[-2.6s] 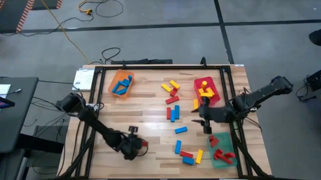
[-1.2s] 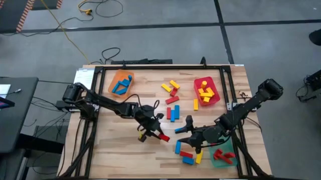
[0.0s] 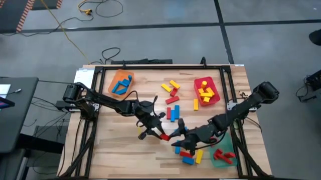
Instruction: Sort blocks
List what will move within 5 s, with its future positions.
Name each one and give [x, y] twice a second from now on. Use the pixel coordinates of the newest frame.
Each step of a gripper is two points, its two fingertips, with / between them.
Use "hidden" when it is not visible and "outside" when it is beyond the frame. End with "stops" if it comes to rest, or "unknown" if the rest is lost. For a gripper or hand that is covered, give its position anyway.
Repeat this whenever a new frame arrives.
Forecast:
red block: [165, 137] [165, 137] [165, 137] [166, 138] [169, 138] [184, 140] [199, 140] [210, 141] [217, 143] stops
robot's left gripper: [165, 136]/[162, 138] [165, 136]/[163, 138] [165, 136]/[162, 138] [165, 136]/[162, 139] [165, 135]/[162, 139] [164, 133]/[160, 138] [164, 133]/[160, 139] [165, 133]/[161, 139] [173, 131]/[170, 137] [178, 127]/[176, 133] [177, 128]/[177, 135]
robot's right gripper: [171, 145]/[168, 137] [167, 144]/[164, 137] [166, 144]/[164, 139] [166, 143]/[164, 140] [168, 142]/[166, 139] [183, 144]/[182, 142] [199, 142]/[199, 139] [210, 142]/[210, 139] [216, 145]/[216, 142] [220, 145]/[220, 143] [220, 144]/[220, 141]

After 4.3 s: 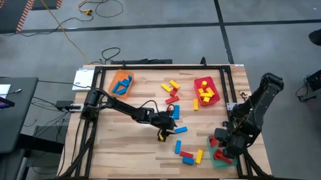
blue block: [181, 130] [181, 130] [181, 130] [179, 132] [177, 131] [174, 128] [168, 121] hidden hidden [124, 87] [119, 88]
robot's left gripper: [177, 127]/[176, 134] [177, 128]/[176, 134] [178, 127]/[178, 133] [179, 129]/[179, 134] [178, 130]/[177, 133] [175, 126]/[175, 130] [167, 117]/[167, 121] [154, 106]/[154, 110] [136, 92]/[137, 95] [124, 86]/[126, 88] [119, 83]/[122, 85]
robot's right gripper: [219, 145]/[219, 143] [220, 143]/[220, 141] [219, 144]/[220, 141] [219, 144]/[220, 141] [219, 144]/[220, 140] [221, 144]/[222, 137] [217, 140]/[218, 133] [212, 134]/[213, 128] [197, 126]/[198, 119] [184, 122]/[184, 115] [182, 119]/[182, 112]

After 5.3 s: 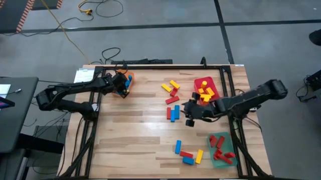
robot's left gripper: [120, 82]/[122, 85] [120, 81]/[123, 84] [125, 83]/[128, 87] [136, 91]/[138, 95] [141, 98]/[142, 103] [142, 100]/[142, 106] [142, 100]/[142, 106] [142, 101]/[142, 107] [142, 102]/[143, 108] stops
robot's right gripper: [180, 111]/[182, 105] [188, 108]/[191, 103] [190, 116]/[193, 111] [193, 113]/[197, 110] [193, 112]/[198, 108] [194, 110]/[201, 107] [193, 109]/[200, 107] [194, 109]/[197, 108] [193, 119]/[196, 117] [190, 122]/[193, 120] [191, 115]/[194, 113]

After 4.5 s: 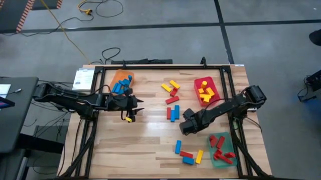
robot's left gripper: [144, 102]/[144, 107] [144, 102]/[145, 108] [151, 107]/[151, 113] [158, 111]/[157, 117] [160, 109]/[160, 114] [163, 115]/[162, 120] [165, 118]/[163, 124] [165, 118]/[164, 124] [171, 120]/[170, 126] [173, 117]/[172, 122] [167, 116]/[166, 121]
robot's right gripper: [190, 122]/[193, 120] [191, 115]/[194, 113] [203, 105]/[206, 103] [213, 99]/[216, 97] [211, 96]/[215, 94] [211, 95]/[214, 93] [209, 95]/[214, 92] [207, 97]/[213, 93] [202, 101]/[207, 97] [197, 109]/[201, 104] [196, 111]/[200, 106]

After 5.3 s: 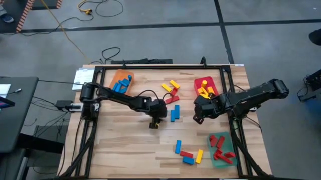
red block: hidden hidden hidden hidden hidden hidden hidden [162, 113] [164, 115] [165, 116] [167, 123]
robot's left gripper: [163, 115]/[162, 120] [170, 116]/[169, 121] [172, 114]/[171, 119] [163, 107]/[164, 113] [161, 108]/[163, 113] [159, 110]/[162, 114] [159, 109]/[163, 115] [160, 111]/[164, 118] [161, 115]/[162, 118] [162, 117]/[163, 120] [167, 122]/[167, 125]
robot's right gripper: [196, 112]/[200, 106] [195, 114]/[198, 109] [193, 120]/[196, 114] [194, 123]/[197, 117] [193, 124]/[196, 118] [194, 126]/[196, 119] [193, 126]/[195, 119] [193, 126]/[195, 119] [193, 126]/[195, 119] [189, 131]/[190, 124] [189, 136]/[188, 128]

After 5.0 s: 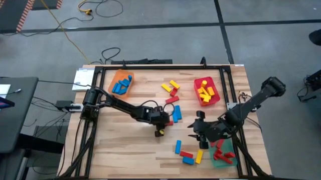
red block: [167, 123] [165, 123] [166, 125] [167, 126] [168, 128] [170, 130] [170, 129] [171, 129] [171, 131] [175, 132] [190, 136]
robot's left gripper: [167, 122]/[167, 125] [164, 122]/[164, 126] [165, 120]/[164, 123] [165, 123]/[164, 126] [168, 128]/[166, 131] [169, 129]/[167, 132] [170, 128]/[168, 131] [171, 129]/[169, 132] [171, 129]/[169, 132] [171, 127]/[168, 132] [165, 125]/[162, 131]
robot's right gripper: [189, 136]/[188, 128] [187, 138]/[187, 130] [189, 136]/[188, 128] [187, 135]/[186, 128] [183, 133]/[182, 126] [177, 136]/[176, 130] [175, 134]/[174, 128] [174, 132]/[174, 128] [174, 132]/[174, 129] [176, 136]/[176, 133] [193, 138]/[193, 135]

